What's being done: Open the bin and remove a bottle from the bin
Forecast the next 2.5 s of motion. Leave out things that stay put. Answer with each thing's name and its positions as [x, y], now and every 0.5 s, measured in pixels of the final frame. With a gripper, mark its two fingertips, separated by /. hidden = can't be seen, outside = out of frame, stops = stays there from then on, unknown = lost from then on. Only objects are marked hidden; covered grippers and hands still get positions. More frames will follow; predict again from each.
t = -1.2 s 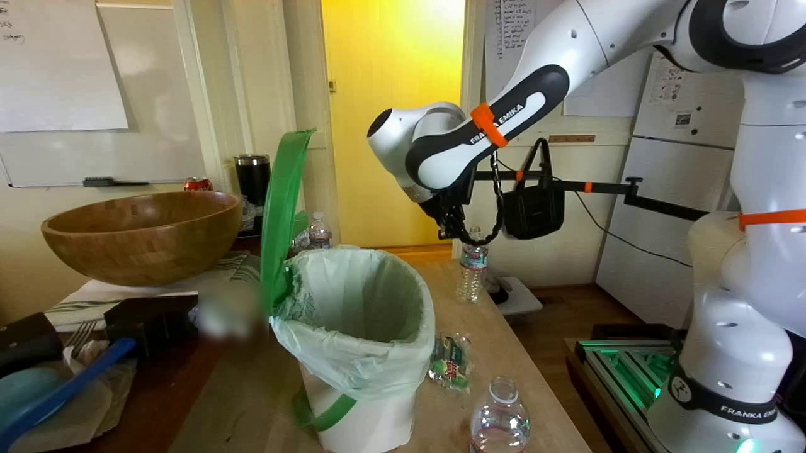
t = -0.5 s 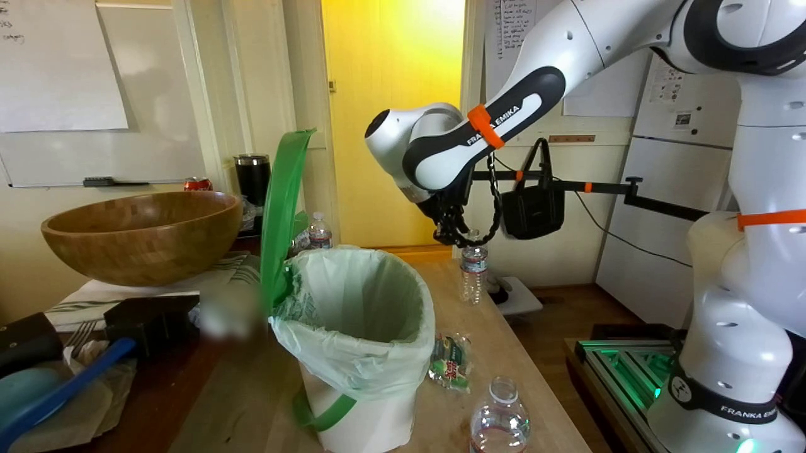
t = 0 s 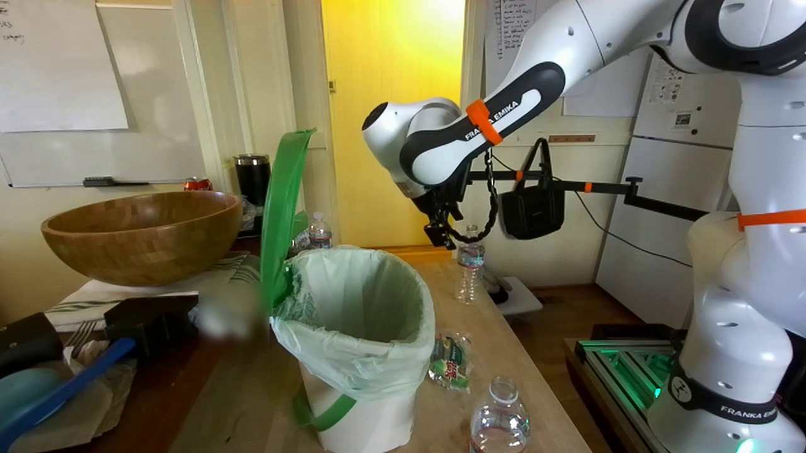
gripper: [459, 220]/[453, 247] [456, 220]/[449, 247] [446, 219]/[437, 244] [432, 203]/[418, 224] [428, 190]/[413, 207] [435, 186]/[422, 198]

